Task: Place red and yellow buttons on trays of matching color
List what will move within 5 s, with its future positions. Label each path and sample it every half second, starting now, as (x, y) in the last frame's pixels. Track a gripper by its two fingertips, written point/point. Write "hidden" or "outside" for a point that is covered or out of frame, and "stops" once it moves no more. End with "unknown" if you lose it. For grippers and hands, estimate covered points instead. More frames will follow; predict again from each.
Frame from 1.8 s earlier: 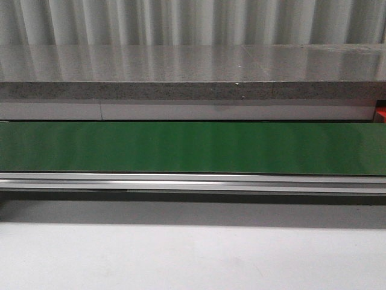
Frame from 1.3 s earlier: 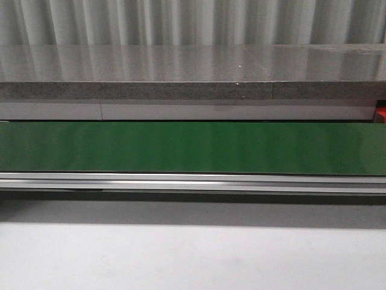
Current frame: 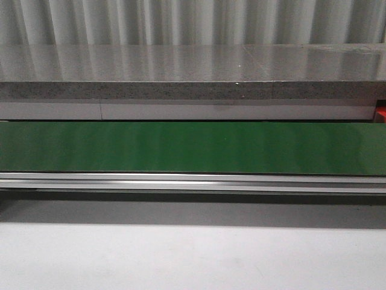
yellow push button: hidden hidden hidden hidden hidden hidden hidden hidden hidden (0, 124) (12, 124)

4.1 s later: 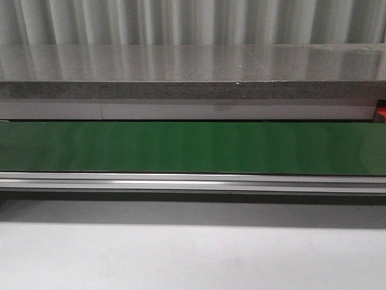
yellow push button: hidden (0, 124) (16, 124) (35, 124) (56, 124) (78, 124) (103, 124) (127, 124) (151, 124) (175, 125) (199, 125)
red push button: hidden hidden hidden hidden hidden hidden hidden hidden hidden (4, 124) (18, 124)

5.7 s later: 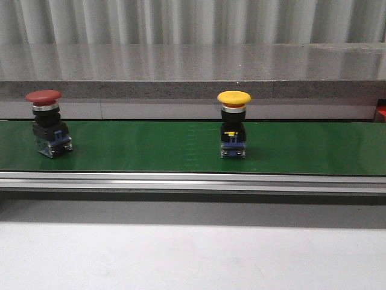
yellow push button: (233, 124) (259, 125) (284, 125) (304, 125) (385, 79) hidden hidden hidden hidden hidden hidden
red push button: (49, 124) (73, 124) (97, 124) (120, 124) (144, 124) (168, 124) (192, 125) (215, 125) (239, 125) (266, 125) (292, 126)
robot's right gripper: outside outside (303, 95)/(340, 96) (293, 111)/(315, 112) outside outside outside outside outside outside (357, 93)/outside

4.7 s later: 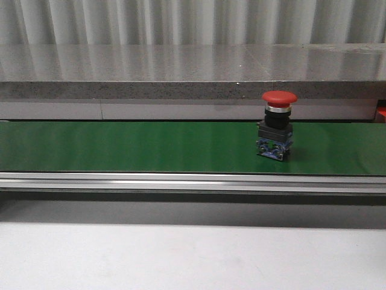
red push button: (277, 126) (303, 126) (334, 113) (376, 64) hidden hidden hidden hidden hidden hidden hidden
robot's right gripper: outside (325, 107)/(357, 105) (313, 110)/(329, 108) outside outside outside outside outside outside outside outside

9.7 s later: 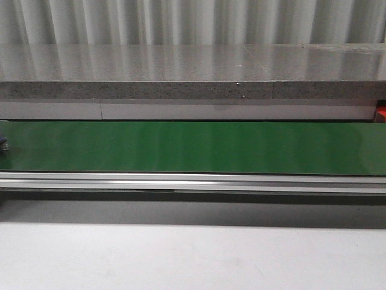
yellow push button: (0, 126) (6, 126) (29, 126) (54, 126) (76, 126) (100, 126) (124, 126) (149, 126) (174, 127) (199, 127) (224, 127)
red push button: hidden hidden hidden hidden hidden hidden hidden hidden hidden (25, 124) (43, 124)
robot's right gripper: outside outside outside outside outside outside outside outside outside outside (330, 64)/(369, 62)

